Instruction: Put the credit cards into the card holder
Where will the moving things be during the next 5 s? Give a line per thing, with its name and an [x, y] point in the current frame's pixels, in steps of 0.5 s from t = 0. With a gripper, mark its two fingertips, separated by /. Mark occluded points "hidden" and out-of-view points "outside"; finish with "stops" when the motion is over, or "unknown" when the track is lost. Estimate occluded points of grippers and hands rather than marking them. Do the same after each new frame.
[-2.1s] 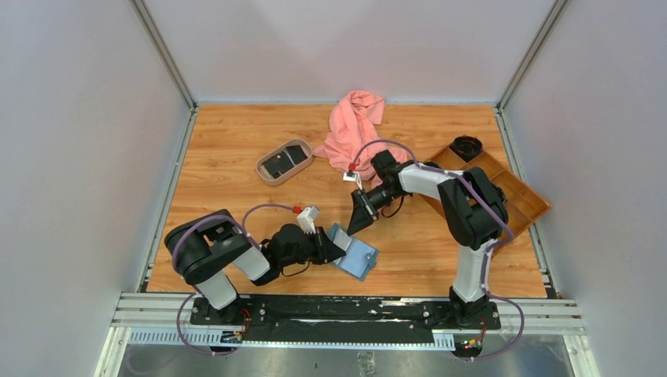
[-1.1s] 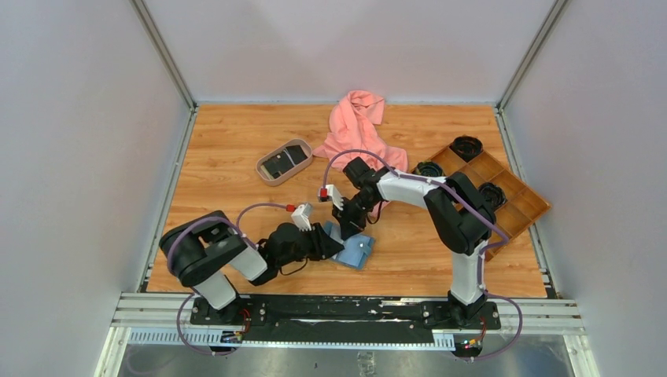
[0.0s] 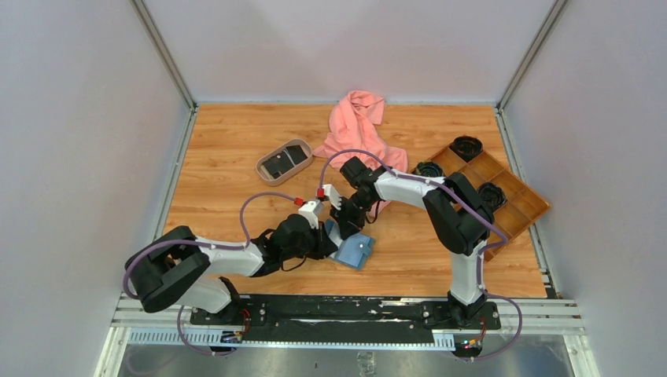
black credit card: [278, 165] [278, 165] [278, 165] [278, 165] [278, 165] [278, 165] [278, 165] [279, 164] [287, 159] stops
robot's left gripper: [336, 246]/[337, 246] [331, 244]/[332, 244] [327, 242]/[329, 243] [288, 187]/[309, 191] [260, 152]/[281, 149] [266, 163]/[283, 155] [263, 169]/[282, 159] [268, 168]/[285, 158] [278, 158]/[291, 149] [285, 149]/[293, 142] [284, 151]/[291, 145]

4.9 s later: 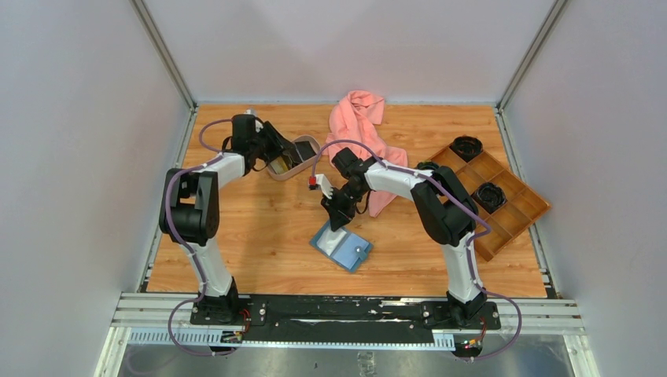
black credit card: [287, 154] [285, 154] [284, 154] [283, 154] [284, 156] [284, 158] [282, 159] [278, 163] [279, 181] [291, 207] [305, 232]
robot's left gripper: [284, 151]/[292, 144] [281, 151]/[286, 147] [279, 149]/[281, 148] [282, 150]/[284, 147] [281, 159]/[288, 153] [282, 166]/[287, 163] [283, 164]/[284, 163] [281, 169]/[282, 168] [276, 184]/[276, 184] [287, 214]/[287, 214] [305, 241]/[305, 241]

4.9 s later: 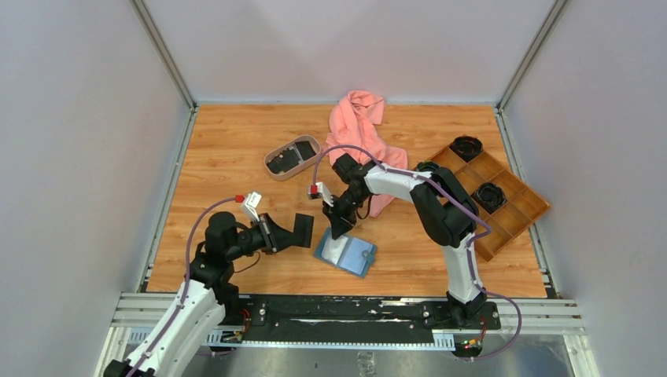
black credit card: [303, 230] [320, 246] [328, 250] [330, 258] [334, 256] [338, 255] [339, 255] stops
robot's left gripper: [301, 237]/[301, 237] [317, 252]/[317, 252] [326, 257]/[326, 257] [327, 264]/[327, 264] [328, 261]/[328, 261] [335, 258]/[335, 258] stops
robot's right gripper: [333, 239]/[333, 237] [334, 240]/[334, 238] [334, 241]/[334, 239] [334, 241]/[334, 239] [335, 235]/[334, 230] [360, 243]/[357, 238] [346, 235]/[345, 233] [346, 239]/[346, 238] [350, 238]/[350, 236] [349, 239]/[349, 237] [350, 234]/[350, 232]

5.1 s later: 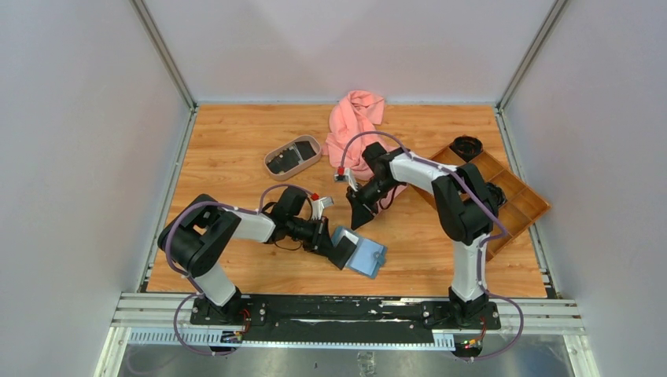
black credit card: [343, 252] [345, 248] [346, 244] [348, 237] [353, 237] [352, 235] [352, 237] [353, 238] [354, 240] [354, 245] [352, 249]
robot's left gripper: [338, 257]/[338, 257] [342, 253]/[342, 253] [341, 249]/[341, 249] [344, 241]/[344, 241] [351, 244]/[351, 244] [349, 241]/[349, 241] [349, 243]/[349, 243] [350, 244]/[350, 244] [351, 246]/[351, 246] [350, 251]/[350, 251] [349, 256]/[349, 256]
robot's right gripper: [352, 229]/[352, 226] [376, 244]/[373, 238] [372, 253]/[368, 248] [370, 260]/[367, 257] stops

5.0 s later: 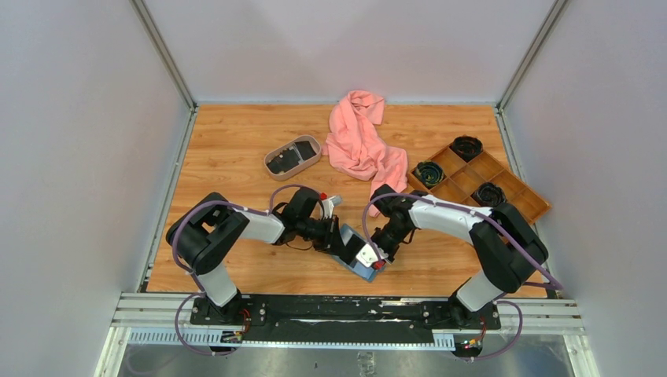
black credit card: [352, 249] [352, 250] [352, 253] [353, 253] [356, 257] [360, 261] [364, 268] stops
robot's left gripper: [349, 256]/[349, 256] [350, 258]/[350, 258] [349, 259]/[351, 259] [349, 259]/[352, 259] [349, 260]/[352, 259] [349, 259]/[353, 259] [348, 259]/[352, 258] [347, 257]/[351, 257] [345, 239]/[350, 240] [321, 203]/[329, 207] [295, 194]/[311, 201]
robot's right gripper: [371, 261]/[368, 258] [372, 261]/[367, 257] [367, 252]/[364, 248] [350, 234]/[350, 234] [347, 241]/[346, 241] [353, 252]/[353, 252] [357, 259]/[356, 258] [360, 254]/[357, 251] [377, 271]/[372, 265] [382, 269]/[377, 262] [391, 274]/[384, 264]

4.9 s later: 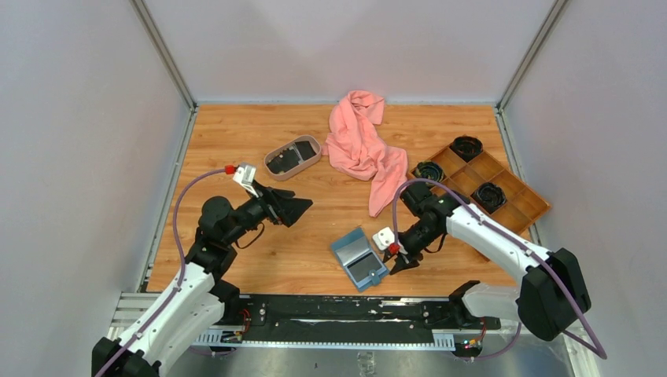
blue card holder: [360, 259] [360, 259] [360, 260] [359, 261] [358, 260] [357, 257] [344, 242] [337, 236] stops
black credit card: [364, 268] [364, 268] [364, 269] [362, 270] [361, 267] [360, 263] [349, 246] [341, 237] [337, 234] stops
robot's left gripper: [294, 192]/[311, 199] [302, 214]/[313, 219] [309, 224]/[319, 229] [319, 243]/[335, 252] [334, 242]/[348, 254] [345, 249]/[345, 250] [323, 242]/[323, 242] [321, 238]/[321, 238] [318, 235]/[318, 235] [319, 236]/[319, 235] [314, 236]/[327, 229]
robot's right gripper: [390, 274]/[384, 263] [390, 275]/[384, 265] [385, 278]/[380, 268] [377, 279]/[372, 269] [378, 280]/[374, 271] [379, 277]/[374, 268] [381, 264]/[378, 254] [382, 250]/[380, 239] [374, 238]/[372, 224] [378, 235]/[379, 221] [378, 235]/[379, 221]

